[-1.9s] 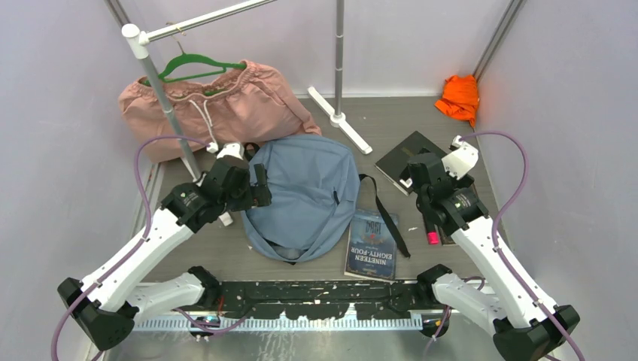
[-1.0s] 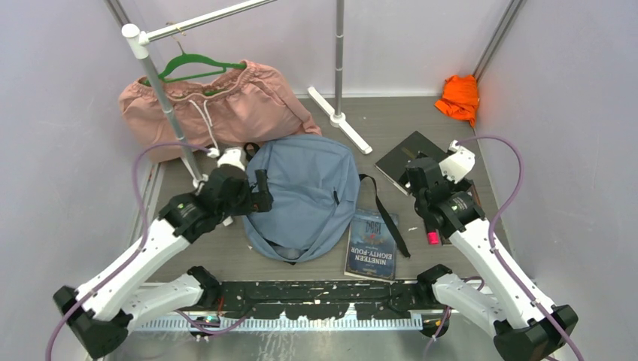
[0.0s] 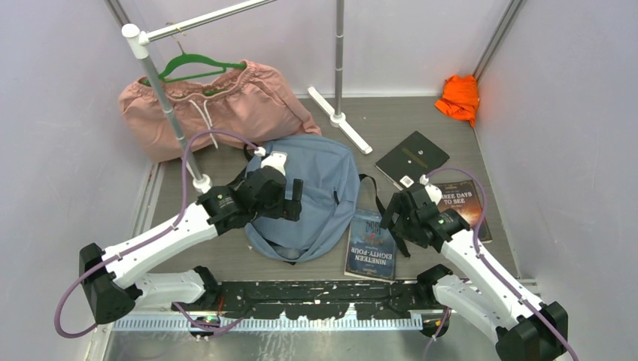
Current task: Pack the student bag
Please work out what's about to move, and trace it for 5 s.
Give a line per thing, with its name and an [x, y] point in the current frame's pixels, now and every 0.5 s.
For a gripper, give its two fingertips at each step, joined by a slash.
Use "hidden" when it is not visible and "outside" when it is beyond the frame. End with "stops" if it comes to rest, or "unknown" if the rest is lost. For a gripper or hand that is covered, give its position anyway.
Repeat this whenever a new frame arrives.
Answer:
blue Nineteen Eighty-Four book: [372, 245] [372, 245] [371, 245] [365, 245] [365, 245] [367, 244] [371, 242] [367, 233] [347, 217] [336, 212] [337, 214]
robot's left gripper: [269, 201]/[300, 207] [279, 209]/[309, 217] [288, 219]/[315, 227] [305, 220]/[331, 231] [329, 252]/[350, 262] [340, 256]/[353, 261] [349, 254]/[351, 255] [353, 230]/[355, 230] [327, 205]/[328, 205] [315, 207]/[316, 207] [317, 209]/[318, 209]
robot's right gripper: [382, 225]/[409, 237] [379, 228]/[404, 242] [373, 237]/[396, 252] [367, 234]/[389, 251] [375, 227]/[397, 244] [374, 230]/[394, 248] [375, 235]/[395, 253] [381, 207]/[404, 225] [375, 203]/[402, 214] [356, 215]/[371, 235] [351, 205]/[358, 226]

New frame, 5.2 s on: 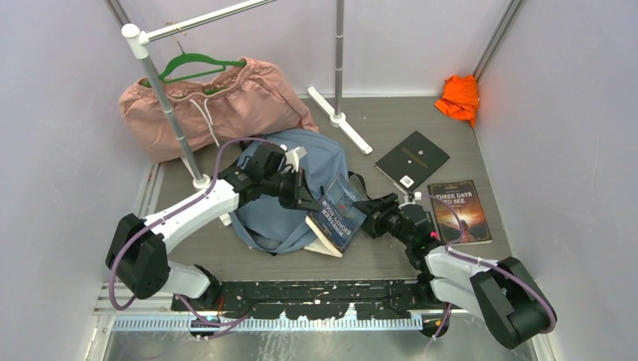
blue Nineteen Eighty-Four book: [338, 214] [341, 214] [366, 204] [370, 208] [368, 211] [355, 213] [333, 215] [319, 253] [322, 245] [334, 241] [333, 236]
robot's left gripper: [317, 209]/[318, 209] [311, 220]/[318, 219] [321, 205]/[341, 216] [345, 208]/[366, 232] [356, 213]/[371, 232] [345, 218]/[348, 223] [304, 220]/[306, 226] [290, 248]/[289, 254] [291, 239]/[291, 246] [301, 230]/[299, 237] [302, 223]/[300, 229]
robot's right gripper: [353, 204]/[355, 217] [356, 204]/[358, 208] [384, 183]/[388, 187] [385, 192]/[389, 197] [381, 193]/[384, 198] [369, 182]/[386, 204] [383, 165]/[409, 181] [350, 180]/[363, 194] [343, 186]/[347, 204] [339, 176]/[331, 199] [335, 192]/[324, 212]

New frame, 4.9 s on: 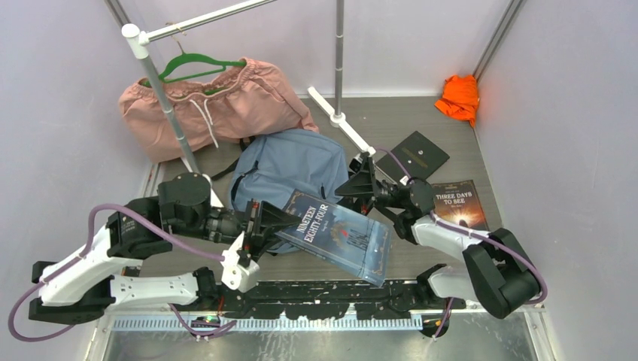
blue Nineteen Eighty-Four book: [334, 236] [327, 234] [333, 231] [338, 228] [342, 223] [341, 216] [335, 213] [333, 219] [335, 217] [332, 211] [301, 205]
robot's left gripper: [302, 223]/[300, 229] [295, 223]/[293, 229] [303, 220]/[300, 226] [308, 215]/[306, 221] [312, 211]/[310, 217] [307, 201]/[305, 208] [303, 201]/[301, 207] [302, 205]/[301, 212] [307, 200]/[306, 206] [302, 197]/[301, 204] [268, 190]/[270, 196]
robot's right gripper: [335, 191]/[324, 212] [341, 194]/[327, 213] [341, 196]/[328, 215] [341, 200]/[329, 218] [341, 202]/[327, 220] [344, 204]/[329, 220] [343, 207]/[329, 221] [337, 209]/[331, 216] [340, 206]/[328, 222] [336, 199]/[326, 220] [323, 186]/[328, 203]

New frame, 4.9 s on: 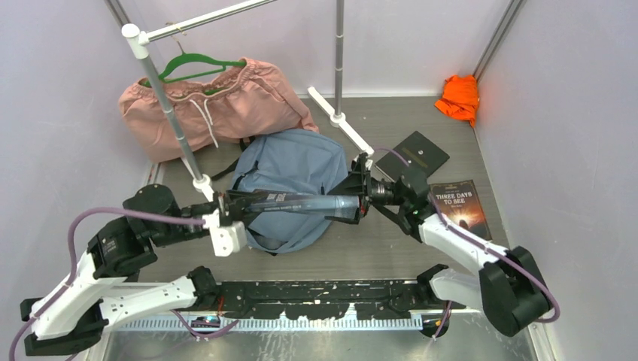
blue Nineteen Eighty-Four book: [304, 203] [288, 213] [301, 222] [312, 231] [309, 240] [317, 238] [325, 235] [357, 196] [364, 187] [351, 189] [353, 185]
robot's left gripper: [272, 194]/[273, 200] [258, 212]/[260, 218] [282, 215]/[284, 221] [285, 223]/[287, 228] [288, 228]/[289, 234] [290, 235]/[290, 240] [293, 205]/[298, 239] [282, 166]/[310, 177] [313, 160]/[334, 146] [335, 165]/[352, 150] [348, 166]/[350, 164]
robot's right gripper: [327, 195]/[325, 215] [352, 182]/[371, 194] [373, 182]/[389, 176] [352, 201]/[360, 181] [334, 229]/[338, 204] [329, 249]/[329, 233] [336, 233]/[338, 227] [368, 197]/[374, 194] [371, 191]/[377, 189] [355, 196]/[361, 193] [355, 195]/[361, 192]

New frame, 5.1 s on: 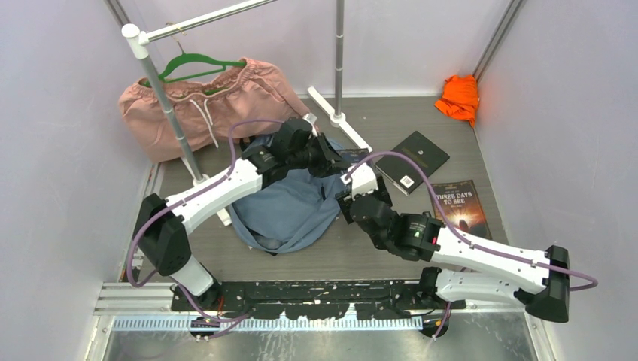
blue Nineteen Eighty-Four book: [354, 183] [344, 195] [327, 195] [310, 189] [302, 187] [301, 193] [301, 200] [297, 195] [295, 190] [349, 180] [398, 180]
robot's left gripper: [346, 169]/[349, 166] [332, 172]/[335, 172] [307, 172]/[308, 175] [295, 180]/[294, 183] [280, 176]/[280, 181] [281, 184]/[281, 188] [279, 178]/[279, 182] [266, 170]/[268, 174] [266, 161]/[273, 171] [250, 156]/[279, 164] [263, 221]/[289, 226]
robot's right gripper: [347, 198]/[371, 187] [375, 181]/[406, 177] [353, 209]/[375, 196] [321, 215]/[337, 196] [324, 183]/[320, 171] [330, 204]/[310, 188] [324, 215]/[307, 203] [308, 214]/[298, 208] [306, 204]/[302, 203] [351, 188]/[354, 191] [398, 190]/[403, 192]

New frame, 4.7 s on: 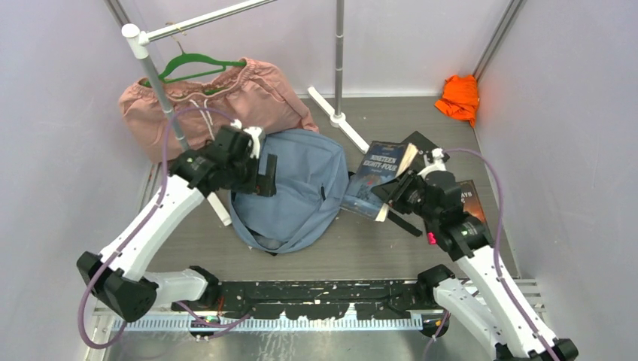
blue backpack: [289, 190] [292, 191] [303, 197] [306, 198] [308, 199] [310, 199] [305, 201] [307, 202] [316, 202] [323, 203] [324, 205]
blue Nineteen Eighty-Four book: [379, 180] [415, 179] [436, 182] [428, 184] [416, 186] [403, 187] [366, 208] [345, 227] [344, 233] [339, 221] [329, 210]
robot's left gripper: [246, 187]/[276, 191] [293, 233]/[318, 240] [339, 207]/[364, 218] [289, 233]/[309, 244] [325, 236]/[326, 236] [317, 207]/[318, 207] [308, 170]/[308, 170] [311, 167]/[312, 167] [331, 166]/[331, 166] [337, 169]/[337, 169] [341, 170]/[341, 171]
robot's right gripper: [373, 188]/[378, 191] [404, 188]/[409, 191] [422, 192]/[428, 195] [405, 194]/[410, 197] [401, 195]/[406, 198] [394, 196]/[399, 198] [365, 208]/[369, 208] [354, 240]/[355, 240] [352, 243]/[354, 245] [344, 221]/[347, 225] [330, 209]/[332, 213]

